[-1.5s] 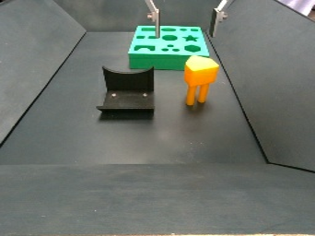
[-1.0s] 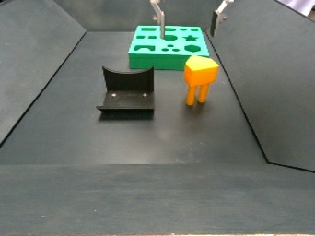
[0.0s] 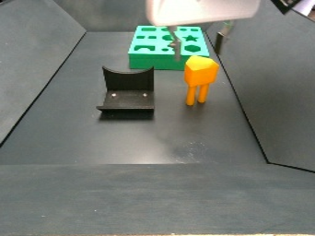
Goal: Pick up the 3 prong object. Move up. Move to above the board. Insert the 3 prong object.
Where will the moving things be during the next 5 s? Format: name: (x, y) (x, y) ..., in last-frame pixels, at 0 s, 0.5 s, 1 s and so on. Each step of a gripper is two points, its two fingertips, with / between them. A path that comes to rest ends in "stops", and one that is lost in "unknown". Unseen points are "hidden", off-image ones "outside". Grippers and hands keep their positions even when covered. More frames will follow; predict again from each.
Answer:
orange three-prong object: (200, 77) (201, 77) (202, 77) (203, 77) (204, 76) (207, 76) (210, 62) (216, 40) (224, 10) hidden hidden
gripper: (180, 59)/(215, 54) (188, 67)/(222, 62) (187, 76)/(221, 71) (194, 85)/(209, 83) (195, 83)/(210, 81) (199, 83)/(213, 81) (201, 71)/(216, 69) (206, 48)/(222, 46) (212, 19)/(229, 16) outside outside

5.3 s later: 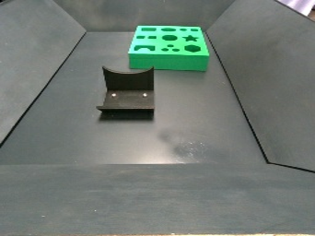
orange three-prong object: hidden hidden hidden hidden hidden (193, 3) (183, 8) (176, 18) (174, 20) (174, 22) (176, 25)
gripper: outside outside outside outside outside outside (175, 7)/(190, 9) (168, 17)/(182, 20) (165, 21)/(178, 24) (166, 29)/(179, 30) (167, 31)/(180, 32)

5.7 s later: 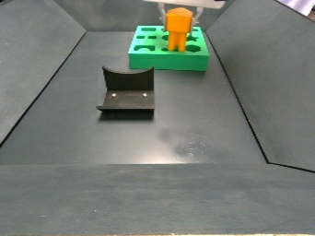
orange three-prong object: (178, 28) (183, 27) (188, 27) (192, 18) (189, 17) (186, 17) (178, 19) (175, 21) (173, 22) (174, 25) (173, 28)
gripper: (170, 32)/(183, 34) (175, 31)/(188, 33) (180, 30)/(193, 32) (184, 20)/(197, 22) (182, 19)/(195, 21) (178, 19)/(191, 21) (170, 20)/(184, 21) (166, 23)/(179, 24) (166, 26)/(179, 26) (167, 29)/(180, 30) (167, 31)/(180, 32)

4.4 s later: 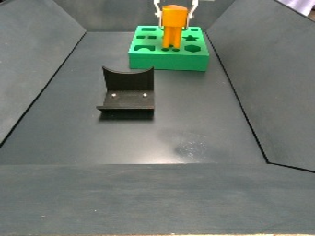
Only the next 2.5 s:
orange three-prong object: (174, 25) (174, 28) (172, 30) (167, 38) (166, 45) (166, 46)
gripper: (166, 28)/(179, 29) (167, 31)/(180, 32) (165, 33)/(178, 33) (159, 42)/(172, 42) (159, 50)/(171, 50) (159, 50)/(172, 50)

